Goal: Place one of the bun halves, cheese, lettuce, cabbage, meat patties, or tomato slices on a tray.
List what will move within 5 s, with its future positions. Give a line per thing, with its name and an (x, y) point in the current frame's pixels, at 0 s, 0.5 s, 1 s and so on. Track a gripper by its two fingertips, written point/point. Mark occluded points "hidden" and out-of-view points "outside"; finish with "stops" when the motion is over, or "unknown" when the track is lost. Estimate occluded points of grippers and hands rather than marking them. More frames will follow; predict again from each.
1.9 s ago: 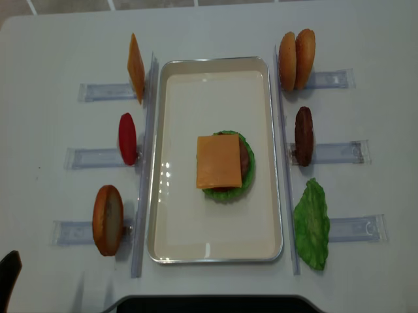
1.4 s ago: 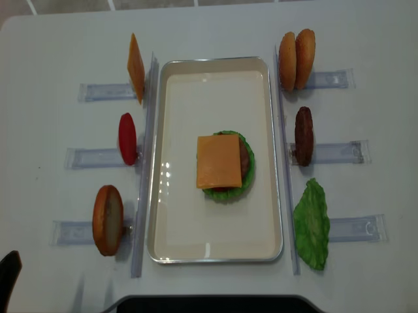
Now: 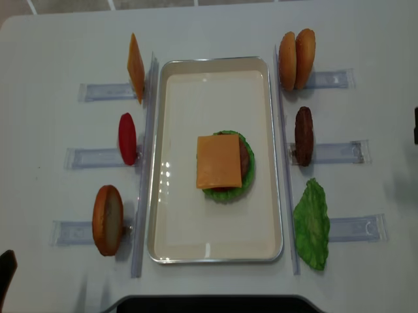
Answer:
sesame top bun half: (288, 61) (288, 61) (288, 61) (288, 61) (288, 61) (288, 61) (288, 61) (287, 61) (285, 57) (275, 49) (274, 34)
right gripper: (416, 144)/(417, 147) (406, 63)/(417, 65) (361, 43)/(392, 41) (308, 49)/(348, 44) (270, 52)/(309, 46) (265, 51)/(303, 44) (264, 65)/(300, 56) (273, 67)/(296, 61) (278, 60)/(294, 55) (268, 49)/(285, 44) (267, 31)/(285, 27)

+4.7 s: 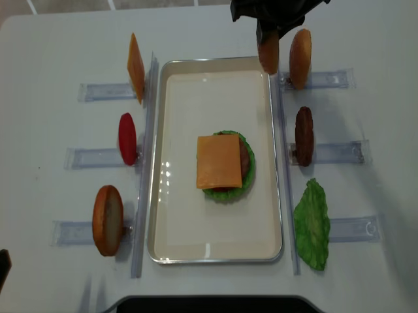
sesame top bun half: (268, 45) (276, 45) (268, 114) (228, 109) (203, 126) (206, 139) (204, 135) (208, 140) (211, 146) (214, 151) (221, 154)
right gripper: (261, 45)/(278, 40) (269, 42)/(287, 38) (260, 113)/(279, 109) (221, 108)/(239, 106) (198, 124)/(216, 123) (202, 135)/(219, 134) (200, 135)/(217, 133) (203, 139)/(220, 138) (207, 146)/(223, 145) (209, 151)/(226, 150) (202, 153)/(236, 155)

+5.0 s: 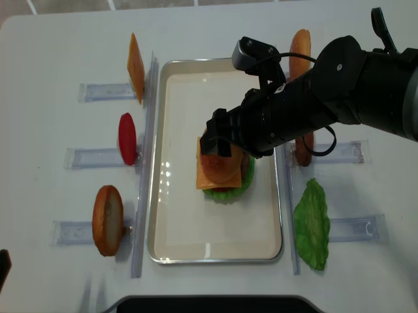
right gripper: (202, 153)/(236, 155) (218, 152)/(249, 149) (223, 144)/(258, 138) (252, 96)/(295, 85) (334, 46)/(378, 44) (399, 65)/(414, 95) outside outside outside outside outside

